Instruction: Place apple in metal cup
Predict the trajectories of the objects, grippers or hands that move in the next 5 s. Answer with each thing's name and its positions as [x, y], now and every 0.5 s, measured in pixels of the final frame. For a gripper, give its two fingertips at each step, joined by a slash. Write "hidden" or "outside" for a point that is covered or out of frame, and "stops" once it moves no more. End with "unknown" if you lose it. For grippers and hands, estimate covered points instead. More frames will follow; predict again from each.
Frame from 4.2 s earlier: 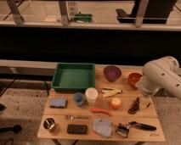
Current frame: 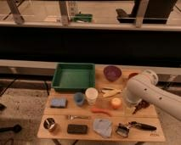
robot's right gripper: [126, 113]/[120, 93] [120, 108]/[114, 88] [119, 108]/[114, 89] [118, 109]/[113, 89] [115, 109]/[110, 91] [112, 111]/[107, 92] [110, 110]/[105, 90] [110, 106]/[105, 88] [113, 106]/[108, 88] [115, 107]/[110, 89] [118, 107]/[113, 90]

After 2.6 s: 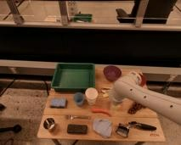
robot's right gripper: [111, 111]/[106, 92] [110, 110]/[104, 90] [110, 106]/[105, 88] [113, 106]/[108, 88] [116, 107]/[111, 89] [118, 107]/[114, 89] [119, 108]/[114, 90] [119, 109]/[114, 92] [119, 110]/[114, 93] [117, 108]/[112, 94] [114, 103]/[112, 99]

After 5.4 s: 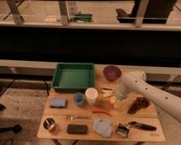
red-yellow apple: [115, 101] [107, 104] [100, 106] [92, 108] [85, 110] [77, 113] [70, 115] [69, 115] [68, 115] [67, 115] [66, 114]
robot's right gripper: [113, 99]/[112, 98] [113, 98]/[112, 97] [106, 109]/[105, 108] [87, 110]/[86, 109] [77, 113]/[76, 111] [71, 114]/[69, 113] [69, 114]/[68, 113] [66, 114]/[65, 113] [68, 113]/[67, 112] [64, 113]/[63, 112] [62, 113]/[61, 112]

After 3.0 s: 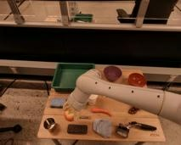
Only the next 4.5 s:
red-yellow apple: [70, 115] [69, 115] [68, 115] [67, 115] [66, 114] [66, 114] [65, 114] [64, 114] [63, 114] [62, 113]
robot's right gripper: [69, 114]/[68, 113] [66, 114]/[65, 113] [68, 113]/[67, 112] [64, 113]/[63, 112] [62, 113]/[61, 112] [62, 113]/[61, 112] [62, 113]/[61, 112] [61, 113]/[60, 111] stops

